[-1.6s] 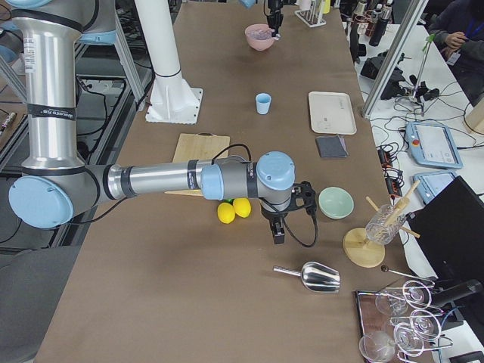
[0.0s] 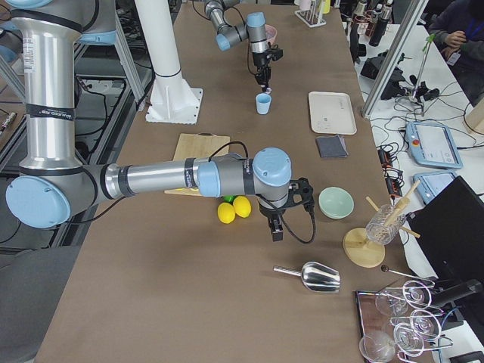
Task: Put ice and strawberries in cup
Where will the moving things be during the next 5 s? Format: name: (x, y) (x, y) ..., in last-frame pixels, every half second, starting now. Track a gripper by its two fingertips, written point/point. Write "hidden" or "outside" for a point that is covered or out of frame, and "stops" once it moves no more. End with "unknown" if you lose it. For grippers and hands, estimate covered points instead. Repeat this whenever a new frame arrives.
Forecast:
red strawberry: hidden hidden hidden hidden (277, 163) (277, 163) (277, 163) (277, 163) (277, 164) (278, 164) (280, 147)
robot's left gripper: (266, 91)/(264, 93) (268, 90)/(265, 93) (272, 79)/(266, 85) (279, 43)/(273, 48) (281, 16)/(276, 21) (281, 12)/(275, 17) stops
robot's right gripper: (270, 209)/(276, 235) (268, 210)/(274, 237) (273, 206)/(280, 232) (294, 164)/(302, 186) (287, 137)/(294, 154) (280, 145)/(286, 161) (277, 150)/(283, 165) (277, 153)/(282, 168) (276, 156)/(281, 169) (277, 158)/(280, 169) (278, 160)/(280, 165)

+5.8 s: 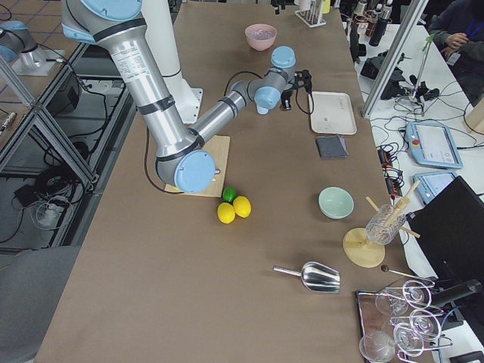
red strawberry: (284, 107) (272, 99) (263, 93) hidden hidden hidden hidden hidden hidden hidden hidden
robot's left gripper: (282, 11)/(277, 16) (283, 12)/(278, 17) (284, 13)/(279, 17) (285, 13)/(280, 18) (286, 13)/(281, 18) (287, 9)/(283, 14) outside/(287, 4) outside/(284, 2) outside/(283, 2) outside outside
robot's right gripper: (284, 106)/(285, 112) (268, 88)/(269, 93) (265, 91)/(266, 96) (265, 92)/(266, 97) (276, 91)/(278, 105) (296, 131)/(302, 145) (289, 194)/(296, 216) (262, 235)/(266, 262) (255, 243)/(256, 271) (257, 244)/(260, 272) (255, 250)/(256, 280)

